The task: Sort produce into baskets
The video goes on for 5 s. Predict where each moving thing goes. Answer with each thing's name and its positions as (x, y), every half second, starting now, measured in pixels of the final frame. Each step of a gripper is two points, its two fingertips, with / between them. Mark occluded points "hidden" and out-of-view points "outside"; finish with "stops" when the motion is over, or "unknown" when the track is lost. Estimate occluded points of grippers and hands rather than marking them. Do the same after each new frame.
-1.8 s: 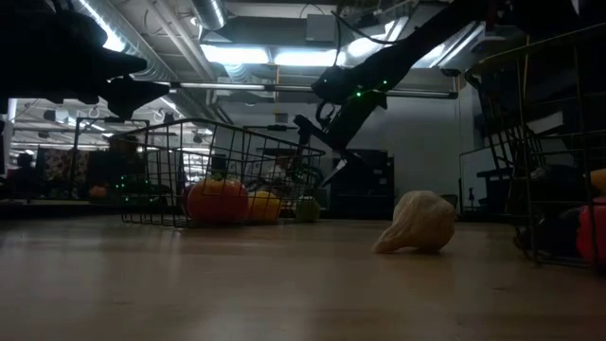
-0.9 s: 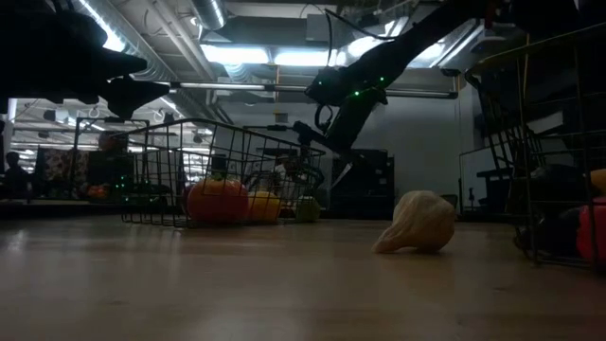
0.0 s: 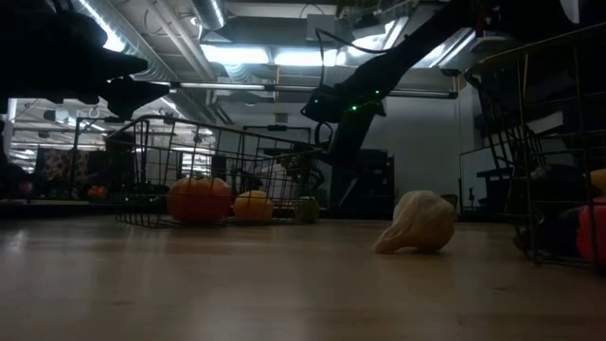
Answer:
green vegetable: (307, 209) (316, 209) (325, 208) (328, 208) (329, 196) (341, 141) (345, 88) (360, 28) (420, 13) (505, 53) (578, 98)
robot's right gripper: (305, 189)/(339, 205) (311, 193)/(346, 207) (310, 192)/(344, 206) (314, 206)/(336, 214) (315, 194)/(334, 201) (332, 141)/(349, 144) (346, 94)/(360, 96) (351, 31)/(361, 37) (414, 2)/(417, 12) (549, 44)/(539, 56) outside

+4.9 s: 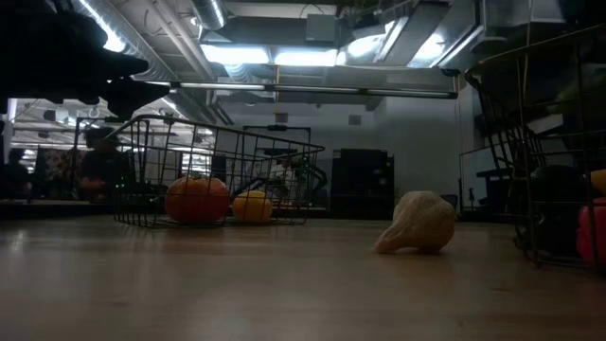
green vegetable: (576, 97) (589, 104) hidden hidden hidden hidden hidden hidden hidden hidden hidden
gold wire basket: (551, 152) (551, 152) (551, 152) (551, 152) (551, 152) (551, 152) (551, 152) (551, 152) (557, 151) (563, 150) (567, 150)
dark purple eggplant: (555, 234) (555, 234) (555, 234) (555, 234) (555, 234) (555, 234) (555, 234) (555, 234) (560, 234) (568, 235) (574, 236)
robot's right gripper: outside outside outside outside outside (440, 1)/(424, 37) (394, 82)/(377, 115) (392, 125)/(369, 156) (413, 164)/(388, 190) (434, 171)/(410, 201) (424, 178)/(407, 206)

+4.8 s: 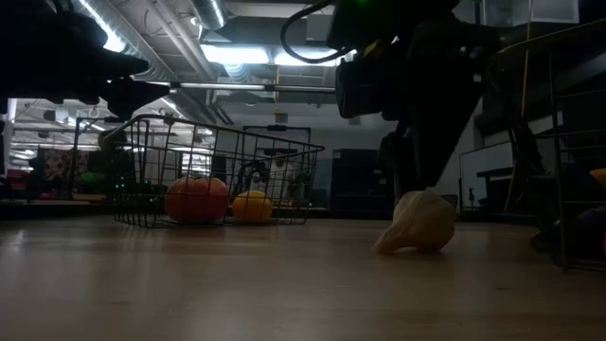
garlic bulb: (419, 223) (419, 223) (419, 223) (419, 220) (422, 195) (427, 121) (478, 52) hidden hidden hidden hidden
gold wire basket: (566, 150) (569, 150) (569, 150) (569, 150) (569, 150) (569, 150) (570, 150) (575, 149) (580, 148) stops
dark purple eggplant: (573, 236) (577, 237) (577, 237) (577, 237) (577, 237) (577, 237) (578, 237) (585, 238) (591, 239) stops
robot's right gripper: (426, 172)/(407, 202) (426, 186)/(409, 212) (426, 190)/(413, 210) (425, 193)/(415, 208) (423, 170)/(412, 187) (426, 94)/(415, 112) (520, 6)/(492, 37) outside/(596, 12) outside outside outside/(499, 20)

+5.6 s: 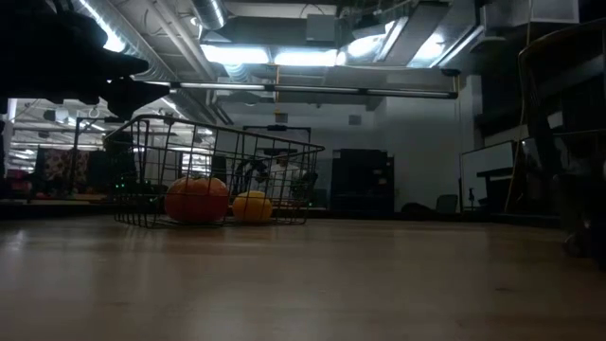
robot's right gripper: outside (492, 35)/(492, 35) (501, 16)/(501, 16) (506, 11)/(506, 11) (500, 29)/(500, 29) (523, 30)/(523, 30) (528, 51)/(528, 51) (494, 68)/(494, 68) (486, 86)/(486, 86) (481, 115)/(481, 115) (481, 109)/(481, 109)

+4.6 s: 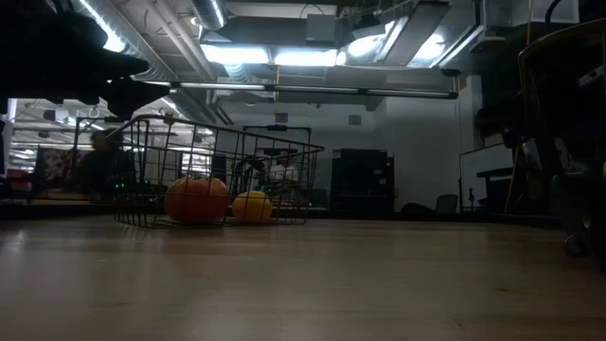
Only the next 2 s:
robot's right gripper: (481, 115)/(481, 115) (482, 103)/(482, 103) (485, 86)/(485, 86) stops

